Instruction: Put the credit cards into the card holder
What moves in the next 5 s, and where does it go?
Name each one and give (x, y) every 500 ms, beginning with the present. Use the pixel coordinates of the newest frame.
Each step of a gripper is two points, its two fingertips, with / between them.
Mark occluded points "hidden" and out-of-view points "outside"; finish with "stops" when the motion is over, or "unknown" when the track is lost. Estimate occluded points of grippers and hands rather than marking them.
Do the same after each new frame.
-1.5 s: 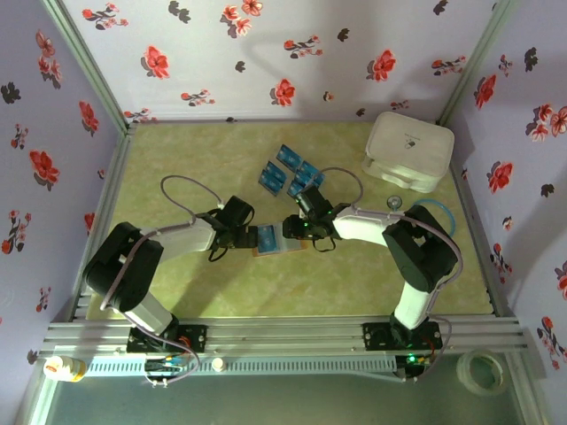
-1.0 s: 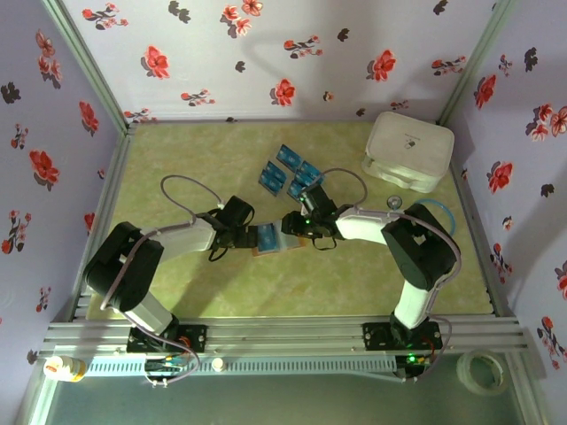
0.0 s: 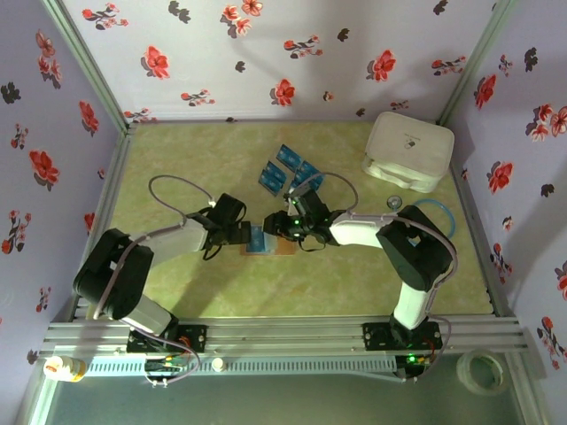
robot's left gripper: (213, 233)/(243, 231) (204, 230)/(234, 226) (206, 231)/(236, 228) (212, 234)/(243, 232) (217, 235)/(246, 234) (217, 235)/(247, 233) (194, 228)/(225, 222) (190, 230)/(221, 223) (202, 231)/(234, 227) (212, 230)/(243, 229) (213, 230)/(244, 229)
robot's right gripper: (264, 228)/(273, 232) (251, 229)/(260, 231) (269, 226)/(281, 227) (275, 232)/(288, 233) (276, 236)/(289, 237) (263, 231)/(274, 234) (246, 227)/(257, 230) (241, 231)/(252, 234) (277, 215)/(291, 216) (301, 233)/(304, 233) (306, 231)/(318, 230)

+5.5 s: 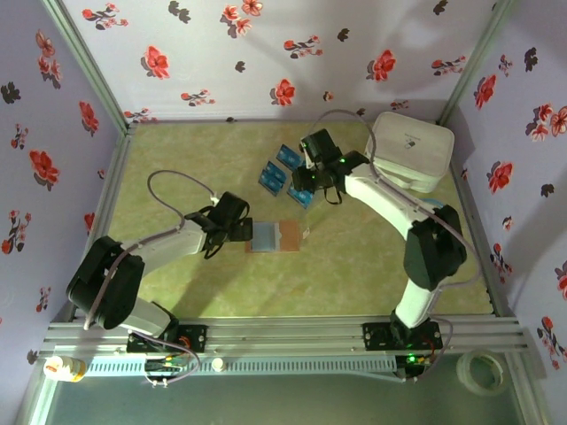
blue credit card: (300, 195) (300, 195) (300, 195) (300, 195) (300, 195) (300, 195) (300, 196) (299, 196) (298, 197) (294, 205) (290, 212)
robot's right gripper: (299, 182)/(313, 179) (300, 186)/(310, 183) (300, 188)/(309, 185) (298, 191)/(306, 187) (298, 193)/(306, 190) (300, 193)/(305, 191) (298, 192)/(304, 190) (298, 191)/(302, 189) (298, 190)/(298, 190) (292, 185)/(292, 185) (293, 203)/(293, 203)

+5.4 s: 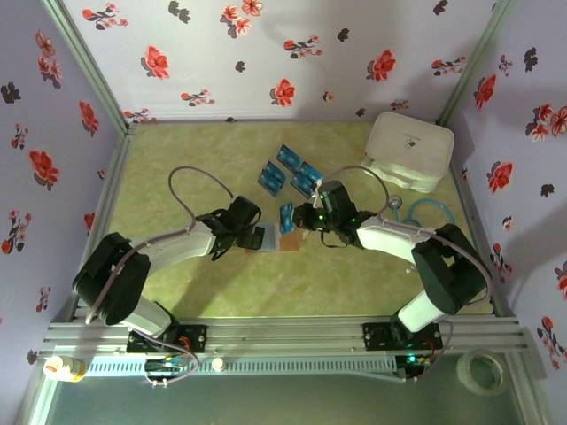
blue credit card: (287, 218) (282, 215) (280, 219) (279, 221) (279, 222) (279, 223) (278, 224) (276, 226) (276, 229) (276, 232) (276, 234)
robot's right gripper: (293, 216)/(293, 216) (290, 214)/(290, 214) (288, 218)/(288, 218) (287, 221)/(287, 221) (287, 222)/(287, 222) (287, 222)/(287, 222) (286, 223)/(286, 223) (284, 225)/(284, 225) (284, 230)/(284, 230) stops

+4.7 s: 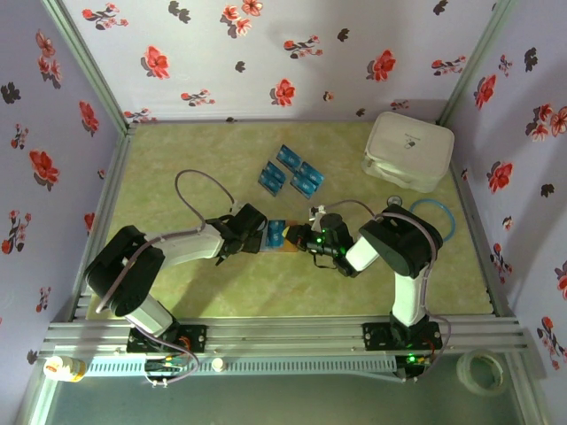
robot's left gripper: (221, 231)/(251, 237) (221, 231)/(251, 237) (222, 231)/(252, 237) (221, 231)/(251, 237) (220, 231)/(250, 236) (209, 228)/(240, 231) (201, 229)/(232, 229) (195, 237)/(226, 236) (203, 236)/(233, 236) (212, 235)/(242, 237) (212, 235)/(243, 237)
robot's right gripper: (284, 233)/(284, 233) (284, 235)/(284, 235) (284, 237)/(284, 237) (283, 237)/(283, 237) (280, 236)/(281, 236) (274, 233)/(283, 237) (276, 235)/(291, 237) (283, 231)/(297, 230) (295, 233)/(295, 233) (296, 236)/(296, 236) (289, 236)/(289, 236)

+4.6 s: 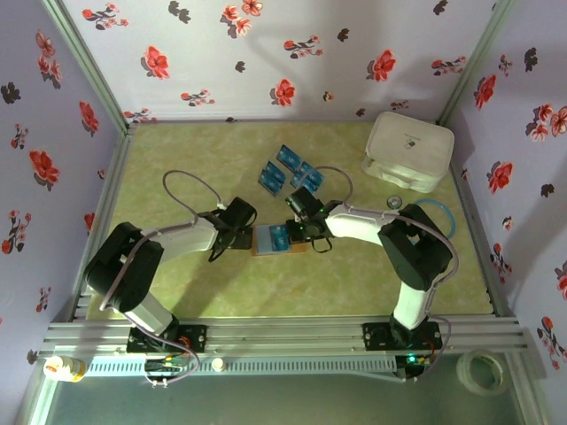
blue credit card: (280, 238) (277, 238) (274, 239) (271, 239) (270, 239) (269, 239) (268, 239) (265, 240) stops
robot's right gripper: (295, 235)/(295, 235) (288, 236)/(288, 236) (281, 238)/(281, 238) (274, 237)/(274, 237) (281, 231)/(281, 231) (282, 234)/(282, 234) (276, 236)/(276, 236) (270, 236)/(270, 236) (276, 232)/(276, 232) (278, 237)/(278, 237) (276, 239)/(276, 239)

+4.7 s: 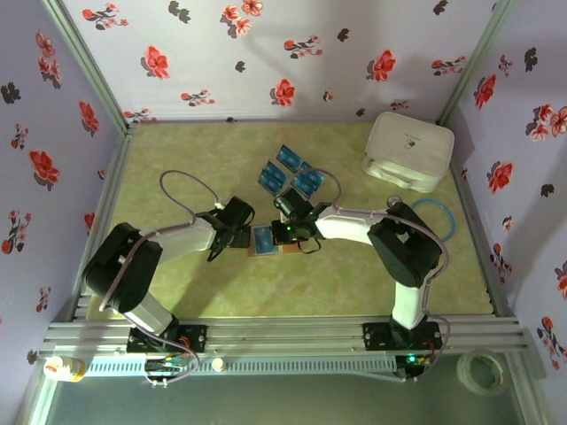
robot's left gripper: (209, 234)/(240, 235) (211, 234)/(242, 235) (211, 233)/(242, 235) (209, 232)/(240, 233) (206, 231)/(237, 231) (211, 228)/(242, 228) (231, 227)/(260, 225) (239, 229)/(266, 227) stops
robot's right gripper: (277, 237)/(277, 237) (274, 239)/(274, 239) (271, 240)/(271, 240) (275, 234)/(275, 234) (275, 227)/(275, 227) (282, 229)/(289, 229) (301, 223)/(315, 224) (306, 229)/(306, 229) (304, 232)/(304, 232) stops

